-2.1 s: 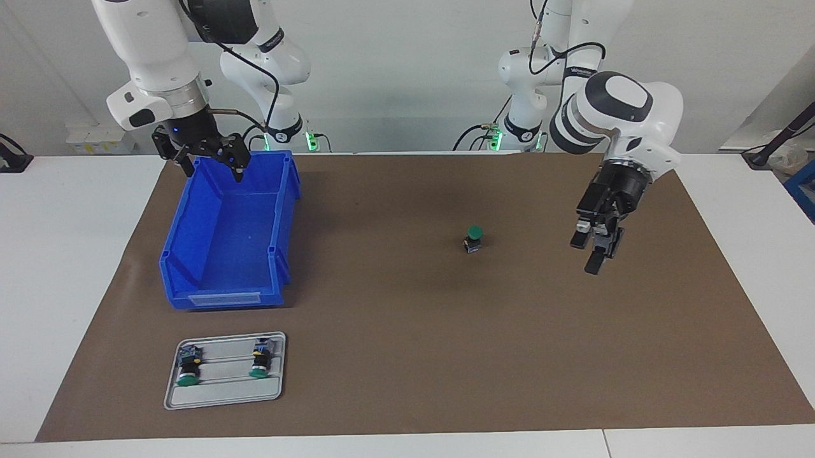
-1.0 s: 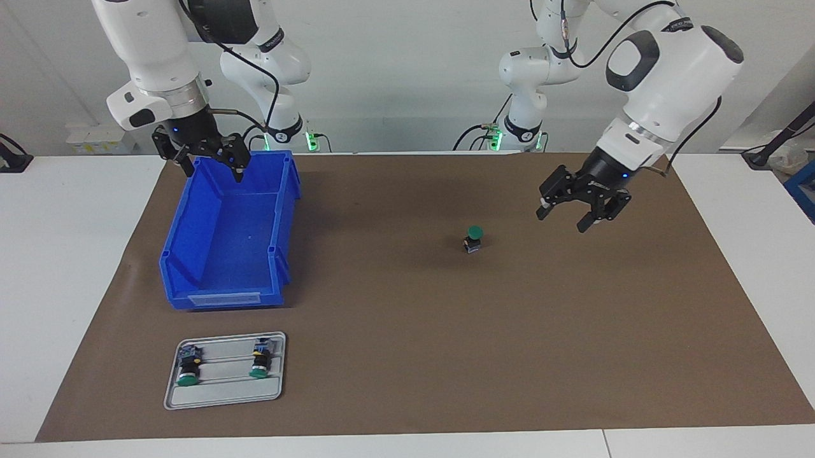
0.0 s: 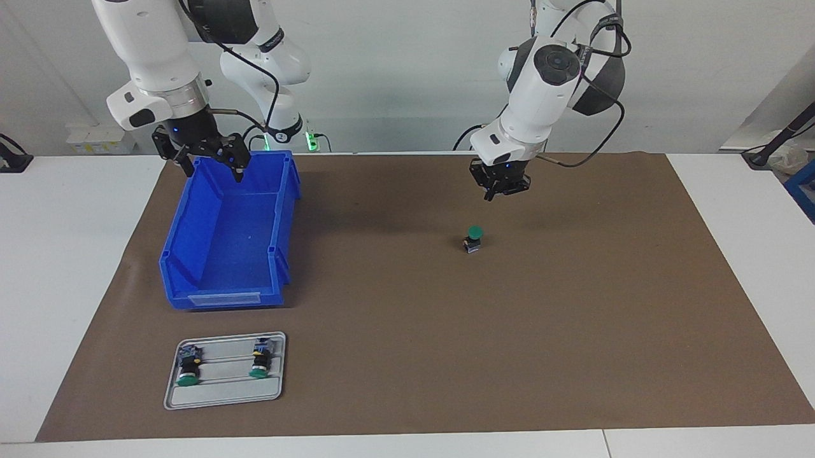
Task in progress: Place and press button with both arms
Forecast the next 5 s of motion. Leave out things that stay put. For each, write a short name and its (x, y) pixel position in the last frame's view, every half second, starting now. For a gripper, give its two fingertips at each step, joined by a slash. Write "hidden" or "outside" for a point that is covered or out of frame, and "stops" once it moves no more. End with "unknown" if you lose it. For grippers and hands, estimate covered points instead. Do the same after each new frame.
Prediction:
robot's left gripper: (485, 202)/(485, 202) (482, 219)/(483, 220) (478, 224)/(479, 224) (471, 224)/(471, 224) (469, 223)/(469, 224) (471, 230)/(474, 231) (540, 223)/(547, 225) (587, 216)/(604, 217) (581, 203)/(621, 202) stops
robot's right gripper: (193, 174)/(238, 179) (193, 174)/(239, 179) (193, 174)/(238, 179) (193, 174)/(238, 179) (193, 174)/(238, 179) (193, 174)/(238, 179) (219, 176)/(263, 181) (305, 187)/(346, 195) (389, 201)/(425, 213) (428, 206)/(462, 217) (448, 223)/(480, 235)

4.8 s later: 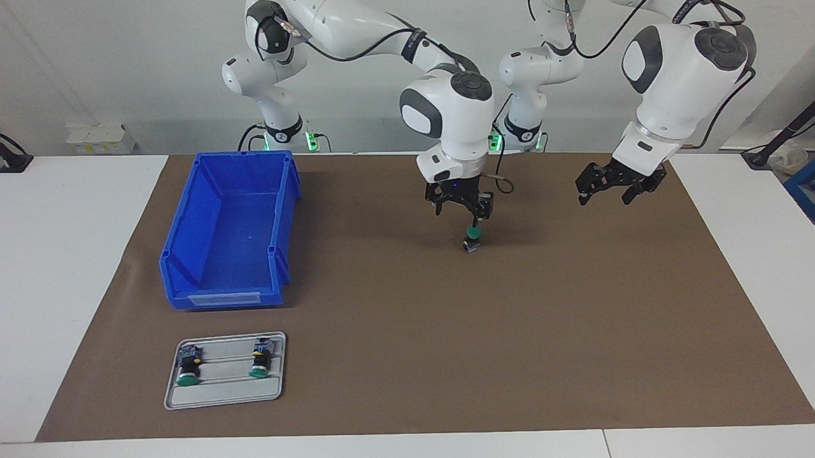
green push button: (472, 239) (472, 239) (472, 239) (472, 239) (472, 239) (470, 239) (450, 240) (408, 243) (328, 255) (272, 268) (238, 266)
robot's left gripper: (582, 202)/(622, 201) (580, 211)/(619, 209) (591, 210)/(629, 206) (594, 195)/(633, 192) (590, 193)/(630, 191) (592, 193)/(633, 191) stops
robot's right gripper: (440, 214)/(473, 226) (454, 230)/(485, 241) (457, 231)/(488, 241) (456, 234)/(484, 243) (460, 237)/(484, 244) (465, 240)/(481, 244) (462, 245)/(475, 249) (404, 239)/(416, 245) (313, 256)/(325, 262) (254, 270)/(266, 276) (226, 263)/(236, 272)

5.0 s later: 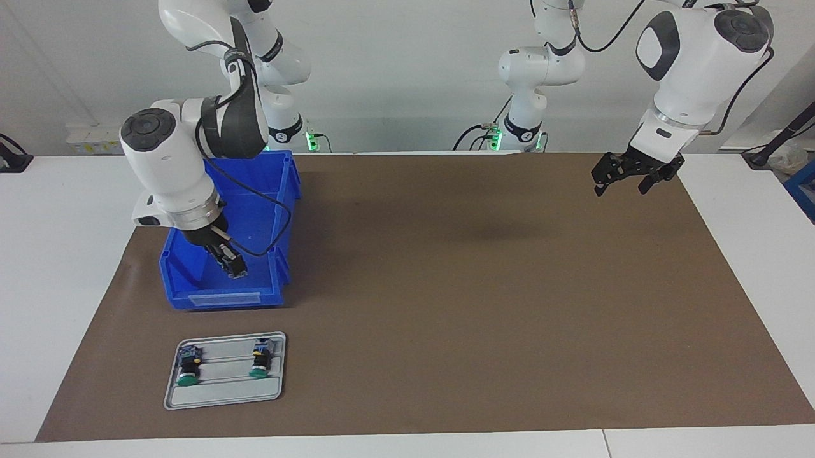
robot's right gripper: (225, 263)/(234, 271) (221, 271)/(229, 280) (231, 274)/(238, 284) (230, 272)/(236, 282) (225, 265)/(238, 284) (211, 245)/(235, 265) (198, 228)/(232, 240) (197, 196)/(240, 205) (189, 181)/(236, 184) stops

